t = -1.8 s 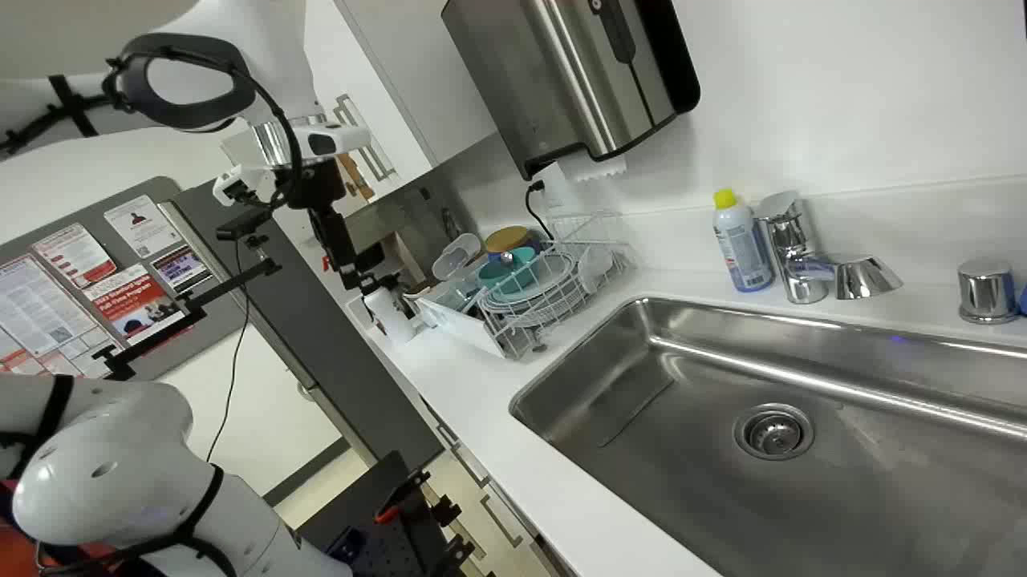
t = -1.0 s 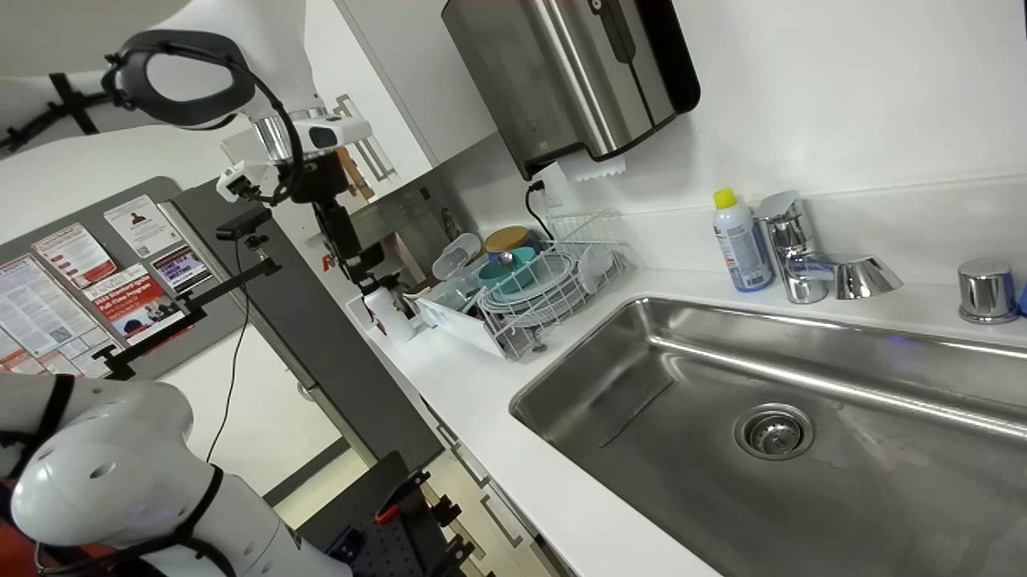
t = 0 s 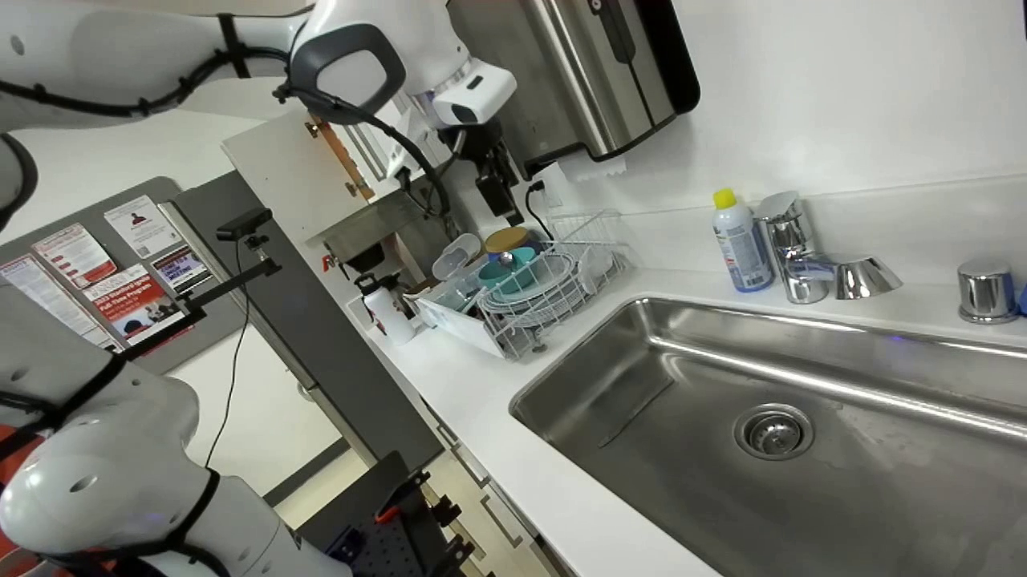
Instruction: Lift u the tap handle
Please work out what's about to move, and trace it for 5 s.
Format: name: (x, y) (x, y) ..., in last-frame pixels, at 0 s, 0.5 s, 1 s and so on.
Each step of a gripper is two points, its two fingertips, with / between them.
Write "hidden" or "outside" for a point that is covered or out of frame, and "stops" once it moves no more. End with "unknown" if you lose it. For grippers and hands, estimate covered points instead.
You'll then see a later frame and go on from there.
gripper: (521, 221)/(515, 186) (567, 253)/(569, 211) (570, 246)/(574, 199) (620, 250)/(632, 193) (693, 257)/(704, 196) (703, 263)/(703, 203) (708, 253)/(706, 194) (719, 237)/(711, 180) (758, 232)/(741, 173) (744, 253)/(728, 197) (743, 255)/(727, 199)

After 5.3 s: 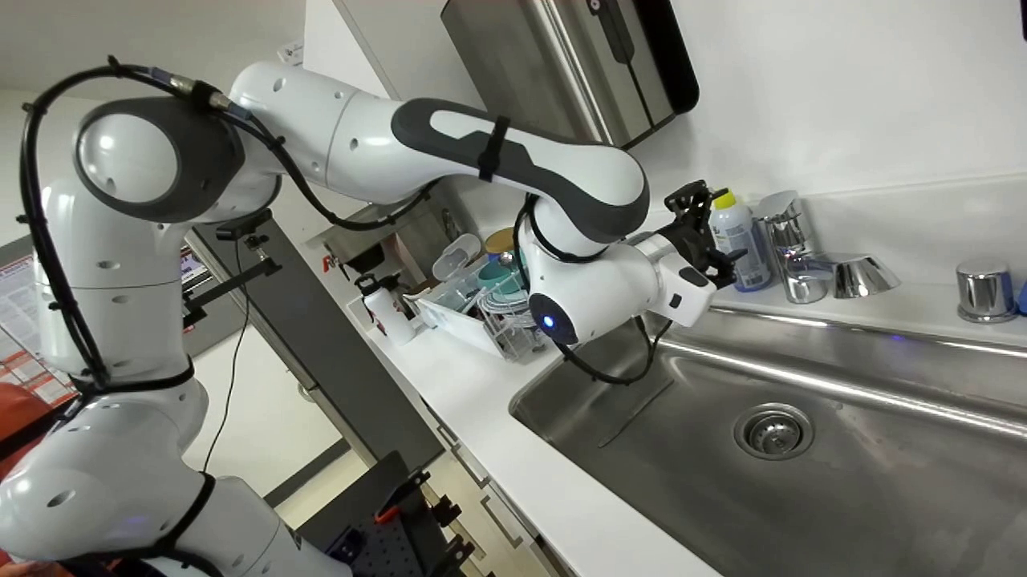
gripper: (739, 253)/(721, 199) (744, 238)/(721, 184) (749, 225)/(724, 172) (754, 228)/(729, 176) (762, 224)/(737, 171) (764, 220)/(740, 170) (762, 205)/(752, 184) (760, 199)/(757, 194) (753, 198)/(751, 193) stops

